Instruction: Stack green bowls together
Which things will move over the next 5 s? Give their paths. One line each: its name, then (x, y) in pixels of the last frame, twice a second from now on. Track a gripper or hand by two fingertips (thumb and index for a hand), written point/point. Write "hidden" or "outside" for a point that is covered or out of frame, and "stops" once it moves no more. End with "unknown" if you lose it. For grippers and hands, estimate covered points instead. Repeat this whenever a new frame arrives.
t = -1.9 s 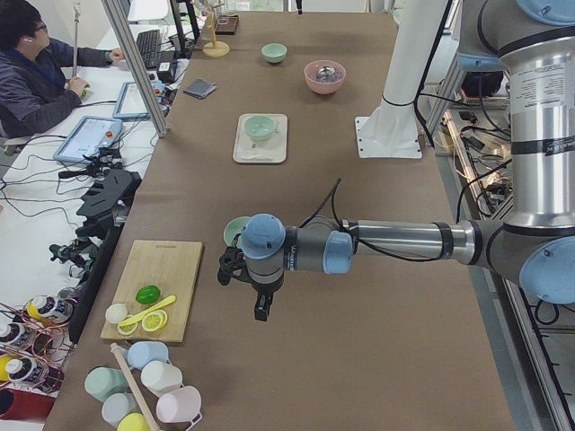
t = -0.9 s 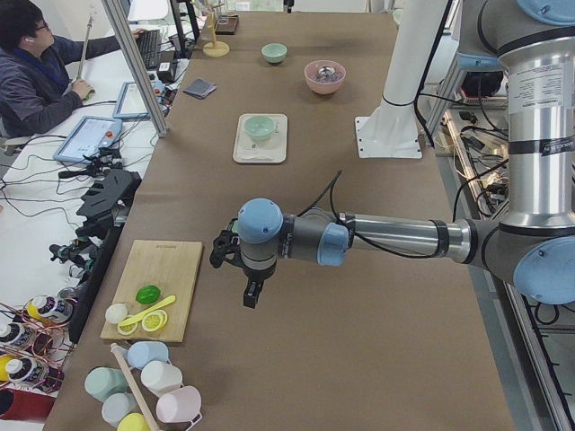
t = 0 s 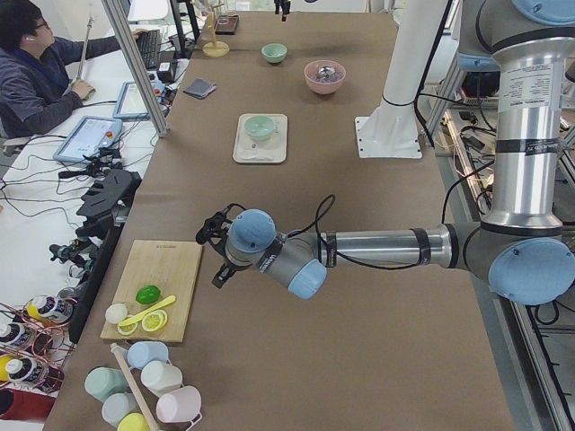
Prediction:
green bowl: (242, 234) (242, 234) (242, 234) (242, 234) (242, 234) (242, 223) (243, 207) (249, 177) (256, 146) (262, 119) (262, 121)
robot's left gripper: (222, 279)/(243, 254) (227, 260)/(242, 236) (231, 247)/(241, 226) (231, 252)/(240, 237) (233, 255)/(240, 243) (235, 244)/(236, 244) (235, 216)/(236, 216) (257, 166)/(258, 165) (263, 137)/(264, 137) (260, 127)/(260, 127) (256, 130)/(256, 129)

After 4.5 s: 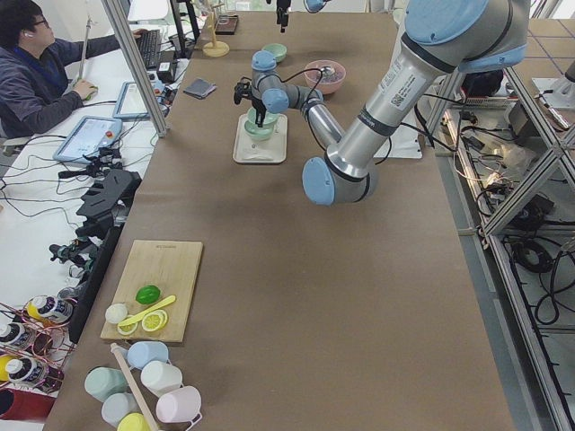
robot's left gripper: (260, 128)/(261, 127) (256, 130)/(256, 129) (257, 133)/(257, 132) (258, 133)/(258, 133) (258, 134)/(258, 133) (258, 134)/(258, 134) (258, 134)/(258, 134) (256, 135)/(256, 134) (257, 135)/(257, 135) (258, 135)/(258, 135) (254, 139)/(257, 127)

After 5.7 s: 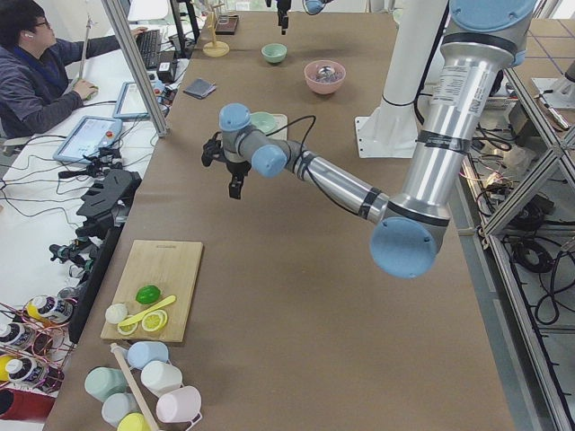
green bowl: (274, 53) (274, 53) (274, 53) (274, 53) (273, 54) (272, 54) (262, 68) (252, 85) (252, 97) (254, 109) (256, 115)
hand on the right: (138, 35)/(147, 29) (103, 65)/(107, 66) (88, 78)/(91, 84) (89, 79)/(93, 86) (90, 80)/(95, 87) (91, 78)/(96, 87) (93, 79)/(97, 87) (94, 80)/(99, 88) stops
robot's left gripper: (238, 192)/(245, 172) (240, 240)/(241, 214) (245, 241)/(245, 214) (246, 238)/(247, 211) (247, 238)/(248, 211) (247, 239)/(248, 212) (251, 243)/(251, 217) (252, 247)/(253, 221) (249, 254)/(250, 227) (249, 258)/(250, 231) (250, 259)/(251, 233)
robot's right gripper: (282, 36)/(279, 27) (277, 40)/(275, 32) (273, 47)/(273, 39) (273, 50)/(274, 45) (272, 50)/(273, 48) (271, 49)/(271, 48) (261, 58)/(261, 58) (252, 81)/(252, 80) (250, 93)/(250, 93) (256, 106)/(257, 105) (260, 110)/(260, 110)

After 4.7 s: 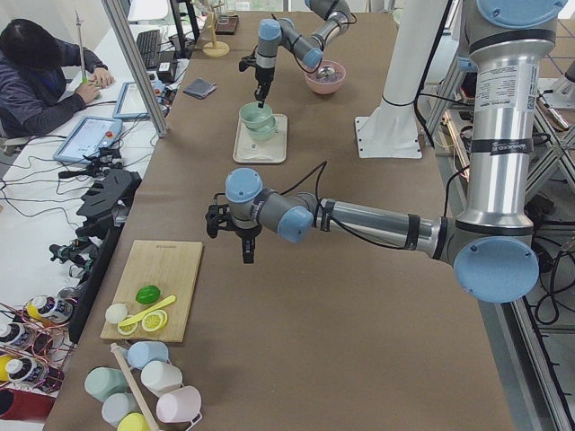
robot's left gripper: (249, 259)/(250, 232) (250, 259)/(251, 233) (250, 259)/(251, 232) (250, 259)/(251, 232) (250, 259)/(251, 232) (250, 259)/(251, 232) (250, 259)/(251, 232) (250, 259)/(251, 232) (251, 260)/(252, 233) (253, 271)/(255, 244) (251, 303)/(258, 272)
robot's right gripper: (259, 109)/(259, 108) (261, 111)/(261, 111) (263, 113)/(264, 112) (264, 114)/(264, 113) (264, 114)/(264, 113) (264, 114)/(264, 113) (264, 114)/(264, 114) (263, 115)/(265, 112) (258, 114)/(265, 105) (257, 94)/(261, 85) (259, 71)/(260, 61)

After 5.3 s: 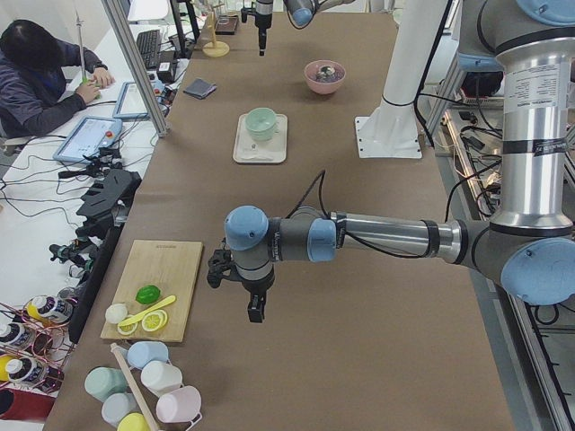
robot's left gripper: (262, 320)/(267, 288) (265, 328)/(270, 296) (267, 330)/(271, 297) (265, 327)/(270, 295) (263, 325)/(269, 293) (264, 326)/(270, 294) (265, 328)/(270, 295) (270, 330)/(274, 297) stops
robot's right gripper: (261, 53)/(260, 44) (271, 23)/(270, 15) (292, 13)/(292, 4) (297, 11)/(298, 2) (296, 10)/(297, 1) (296, 14)/(297, 5) (297, 16)/(297, 7) (298, 18)/(298, 8) stops

